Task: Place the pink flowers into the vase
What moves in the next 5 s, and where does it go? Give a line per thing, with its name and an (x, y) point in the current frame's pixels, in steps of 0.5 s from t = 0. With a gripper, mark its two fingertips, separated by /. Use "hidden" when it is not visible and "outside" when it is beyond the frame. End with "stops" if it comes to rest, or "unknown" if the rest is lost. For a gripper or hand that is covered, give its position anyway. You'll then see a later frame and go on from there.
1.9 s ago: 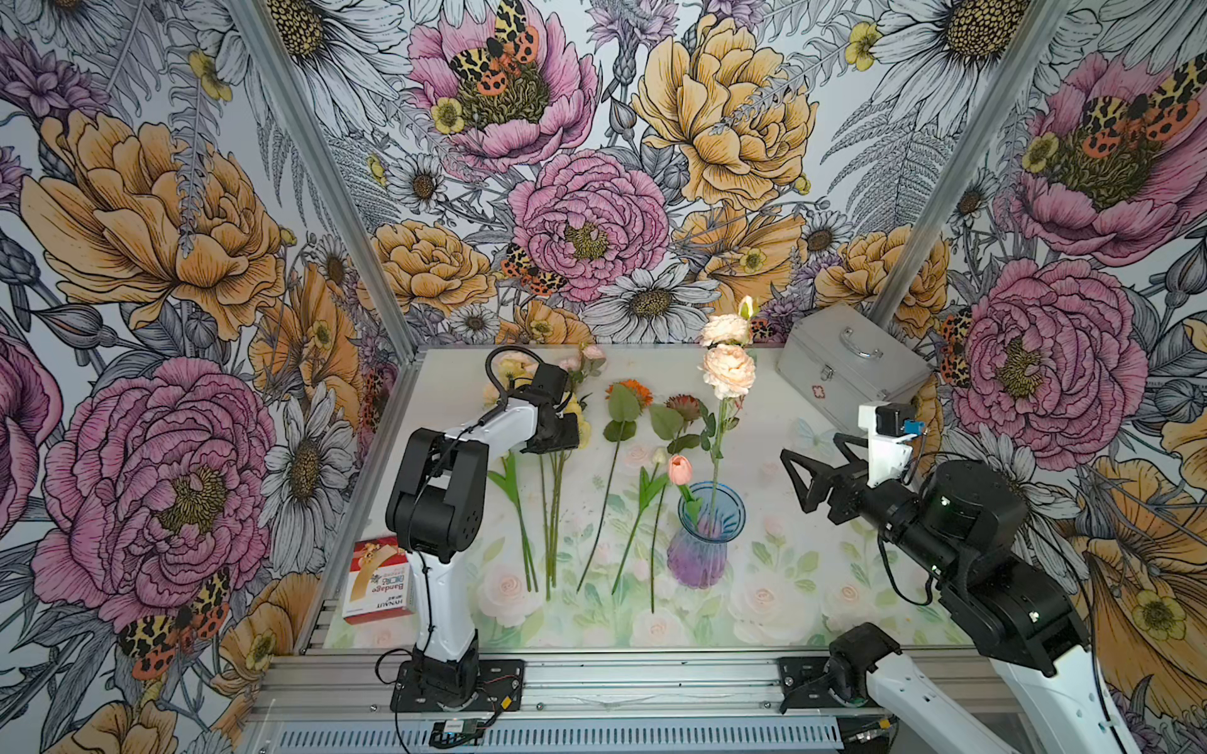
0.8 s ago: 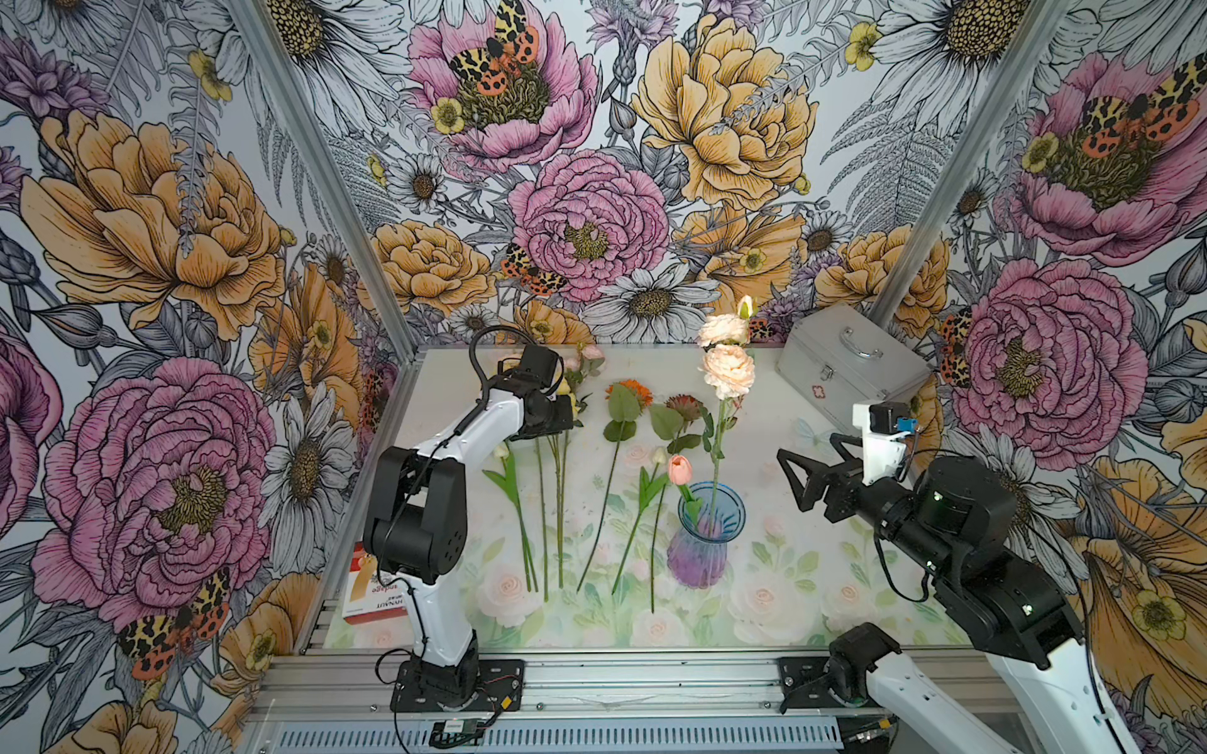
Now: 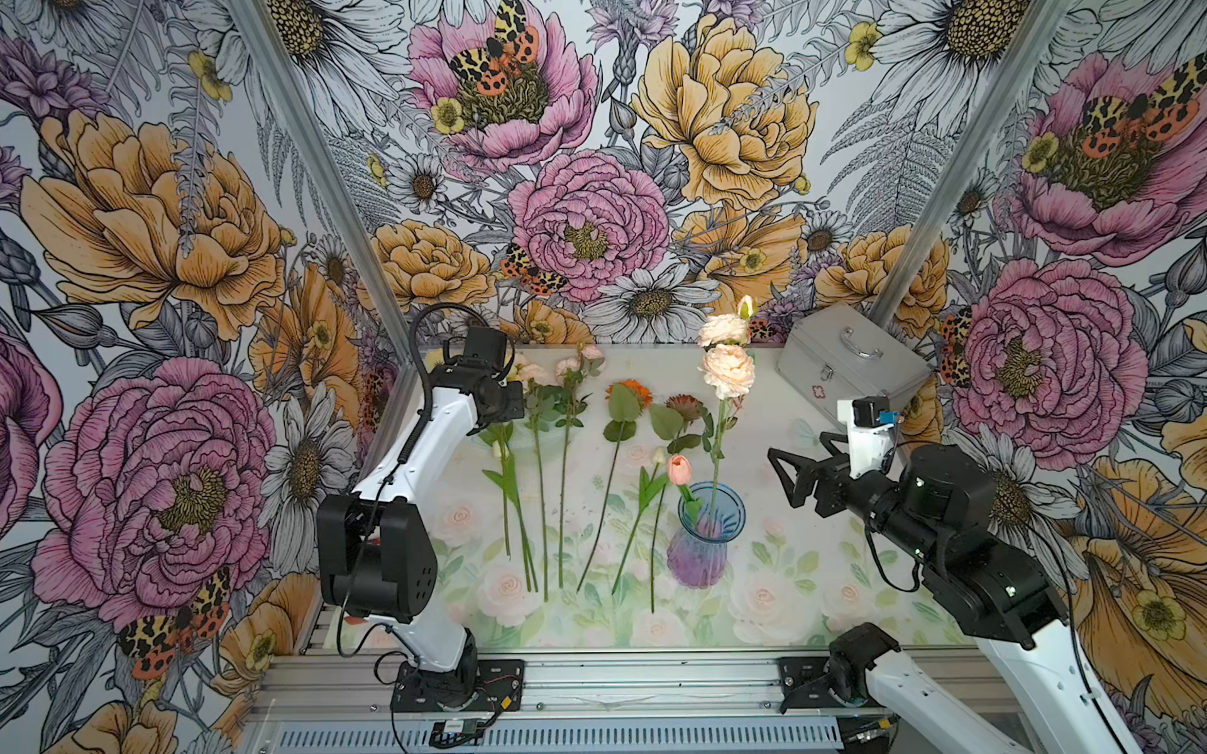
yellow flower stem: (494, 434) (473, 466) stops
pale peach-pink peony stem: (536, 426) (536, 426) (536, 426) (536, 426) (535, 426) (535, 426) (534, 426) (537, 346) (540, 262) (544, 219) (558, 224)
left gripper: (494, 418)/(504, 418) (479, 458)/(488, 458) (474, 466)/(501, 464) (480, 449)/(514, 445) (523, 424)/(556, 422) (527, 427)/(548, 426) (531, 429)/(540, 429) (536, 370)/(544, 369) (542, 316)/(548, 312) (554, 292)/(558, 288) (565, 306)/(569, 302)
right gripper: (768, 451)/(822, 434) (762, 449)/(815, 432) (762, 449)/(815, 432) (762, 449)/(815, 431) (762, 447)/(814, 428) (757, 448)/(807, 426) (753, 449)/(801, 424) (740, 438)/(781, 407) (715, 383)/(753, 349) (655, 312)/(685, 283) (587, 284)/(610, 253)

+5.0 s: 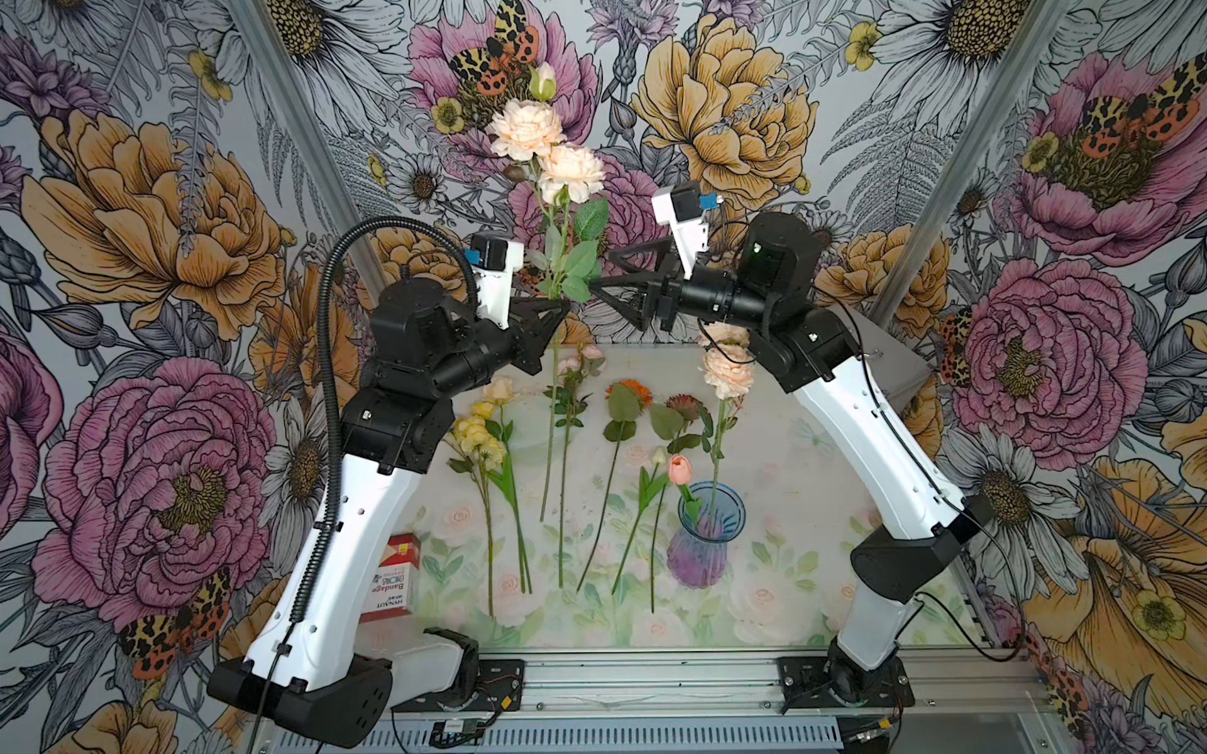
pale peach-pink peony stem: (558, 224) (550, 218) (567, 221) (572, 222) (570, 222) (694, 173) (896, 145) (1056, 226) (943, 213) (917, 239) (852, 296)
left gripper: (566, 305)/(570, 302) (560, 312)/(564, 308) (572, 320)/(576, 317) (582, 321)/(582, 314) (598, 325)/(568, 311) (566, 334)/(516, 319) (544, 341)/(488, 327) (551, 341)/(496, 330) (553, 347)/(500, 343) stops
right gripper: (588, 283)/(611, 253) (563, 295)/(595, 255) (551, 297)/(577, 278) (554, 290)/(561, 285) (554, 288)/(558, 285) (644, 247)/(649, 243) (784, 226)/(792, 218) (924, 283)/(935, 273) (834, 307)/(841, 300) (822, 330)/(830, 322) (793, 371)/(799, 365)

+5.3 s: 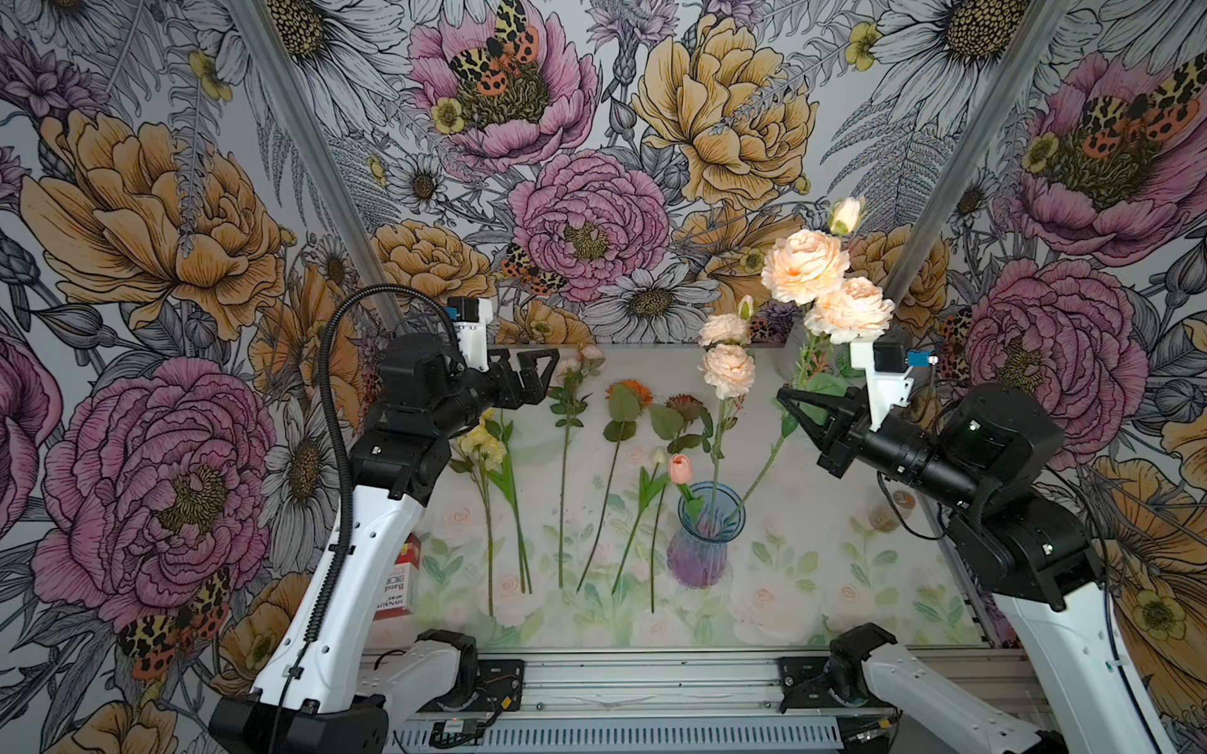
pale peach-pink peony stem: (813, 330) (788, 356) stops
pink rose stem with bud: (570, 426) (570, 426) (570, 426) (570, 426) (570, 426) (570, 426) (570, 426) (570, 426) (570, 426) (567, 389) (568, 323)
left gripper: (558, 352)/(507, 349) (569, 351)/(520, 349) (572, 352)/(525, 351) (571, 358)/(529, 360) (572, 374)/(536, 377) (580, 396)/(547, 398) (583, 408)/(551, 409) (583, 410)/(556, 412) (574, 415)/(566, 415) (568, 386)/(562, 386) (568, 339)/(563, 338)
right gripper: (775, 396)/(781, 390) (761, 410)/(767, 404) (749, 418)/(767, 406) (762, 423)/(804, 402) (798, 432)/(852, 414) (814, 438)/(873, 420) (817, 435)/(877, 418) (819, 436)/(879, 420) (826, 439)/(886, 424) (824, 432)/(884, 414) (805, 400)/(862, 373)

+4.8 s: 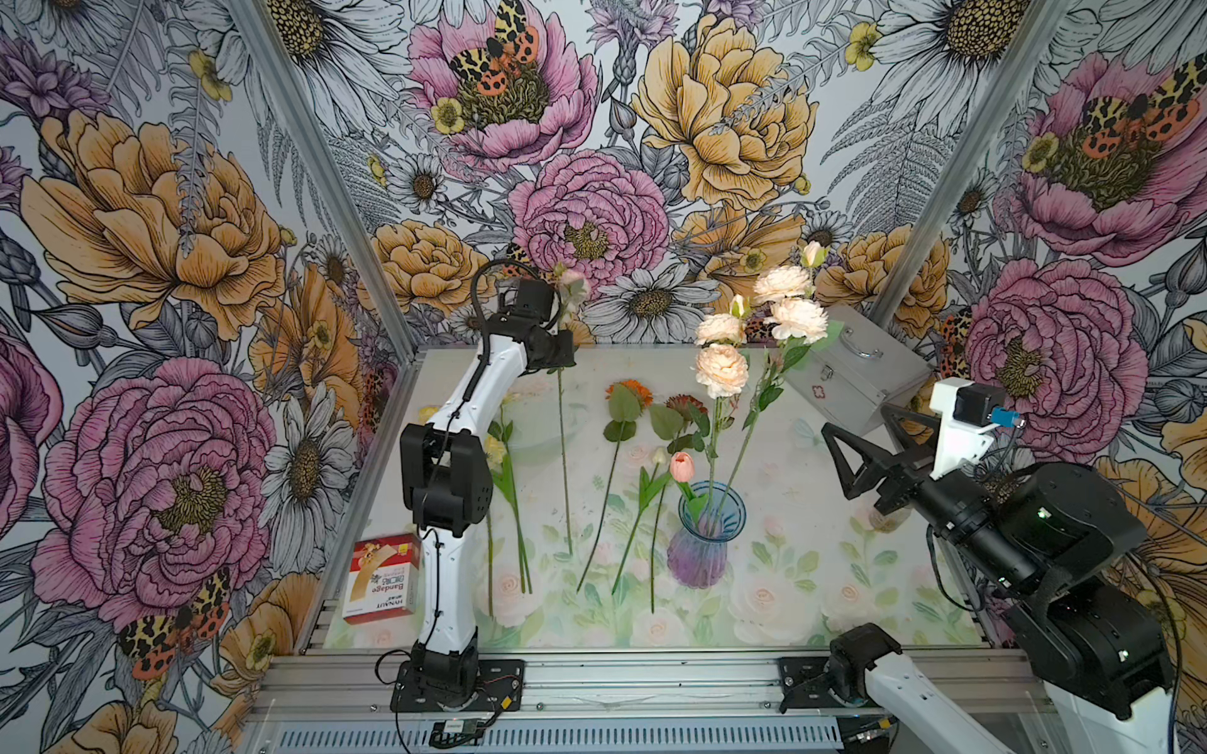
pink rose stem with bud: (564, 358) (573, 270) (584, 236) (600, 234) (614, 244) (615, 245) (615, 245) (698, 228) (822, 225) (1067, 280) (1107, 344)
left gripper: (564, 362)/(558, 362) (575, 304)/(569, 302) (590, 291)/(587, 288) (609, 301)/(607, 298) (623, 314)/(621, 310) (622, 321)/(617, 311) (619, 328)/(611, 311) (597, 332)/(564, 312) (580, 337)/(528, 316) (586, 345)/(535, 331) (590, 347)/(539, 336)
right gripper: (822, 426)/(883, 405) (780, 360)/(832, 324) (701, 308)/(740, 261) (633, 285)/(658, 236) (604, 287)/(624, 247) (597, 286)/(611, 263) (592, 283)/(598, 279) (658, 263)/(664, 258) (757, 254)/(763, 248) (964, 295)/(976, 286) (1050, 340)/(1064, 331)

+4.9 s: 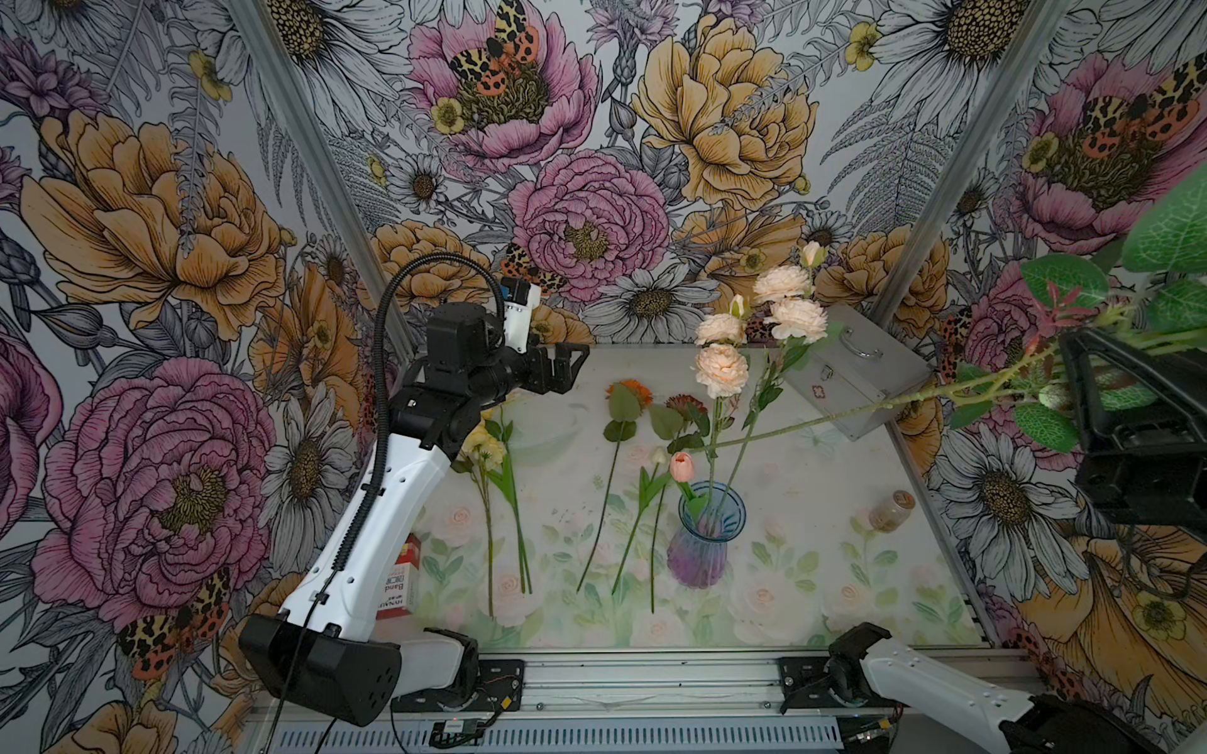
pink rose stem with bud: (1113, 343) (1084, 349) (930, 315) (865, 294) (920, 287) (1000, 283) (1075, 311) (1061, 299) (988, 285) (861, 285) (783, 316)
left gripper: (590, 347)/(539, 336) (590, 347)/(539, 336) (586, 352)/(535, 342) (583, 354)/(534, 345) (583, 354)/(534, 345) (583, 354)/(534, 345) (583, 354)/(534, 345) (580, 354)/(531, 346) (578, 354)/(529, 348) (576, 357)/(527, 351) (574, 364)/(525, 358)
right gripper: (1062, 337)/(1077, 328) (1001, 352)/(1015, 343) (874, 339)/(883, 331) (819, 327)/(827, 319) (851, 320)/(860, 313) (894, 319)/(903, 309) (984, 332)/(998, 322) (949, 328)/(961, 319) (886, 323)/(895, 314) (799, 327)/(806, 319) (741, 347)/(748, 339)

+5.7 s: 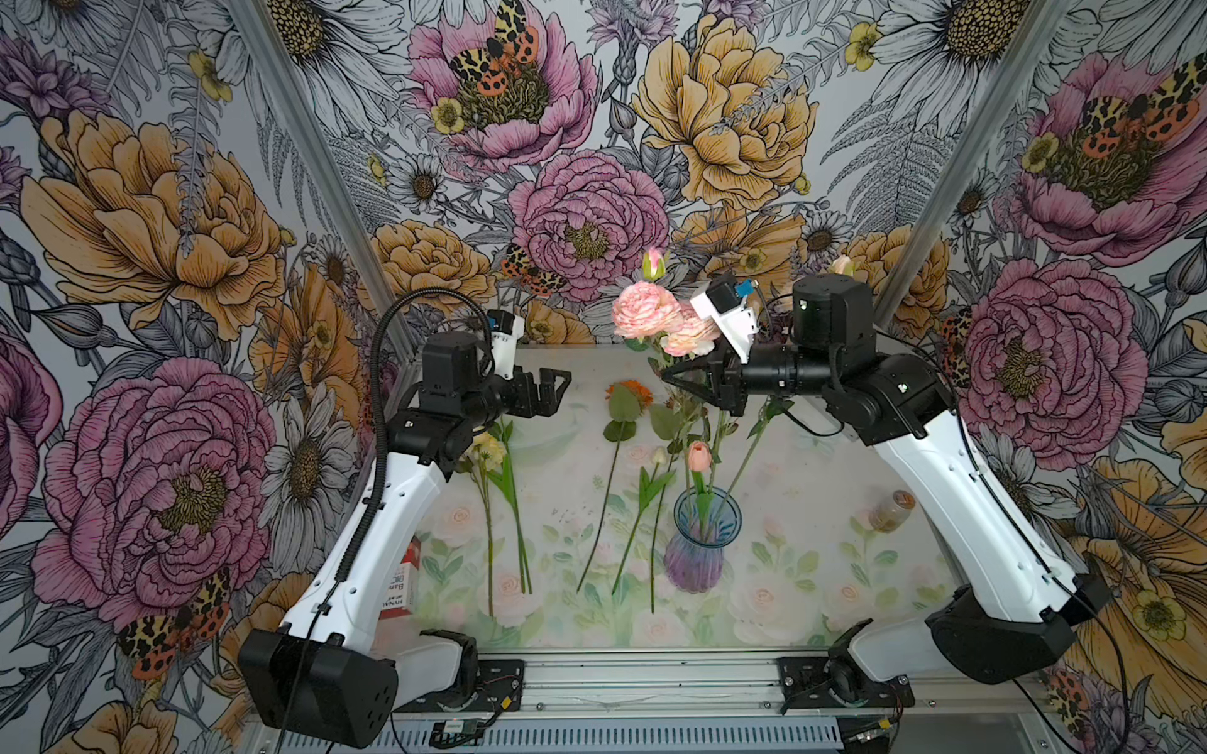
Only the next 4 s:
pink rose stem with bud: (673, 358) (690, 350) (703, 343) stops
left gripper: (571, 373)/(522, 368) (562, 373)/(512, 369) (549, 379)/(499, 376) (520, 406)/(475, 406) (491, 432)/(452, 436) (478, 458)/(444, 465) (500, 464)/(465, 470) (511, 449)/(475, 453) (511, 447)/(475, 451)
right gripper: (660, 375)/(666, 368) (683, 368)/(706, 335) (710, 370)/(744, 319) (751, 409)/(777, 367) (792, 448)/(810, 416) (816, 486)/(830, 460) (804, 478)/(819, 452) (785, 466)/(796, 437) (777, 464)/(786, 434)

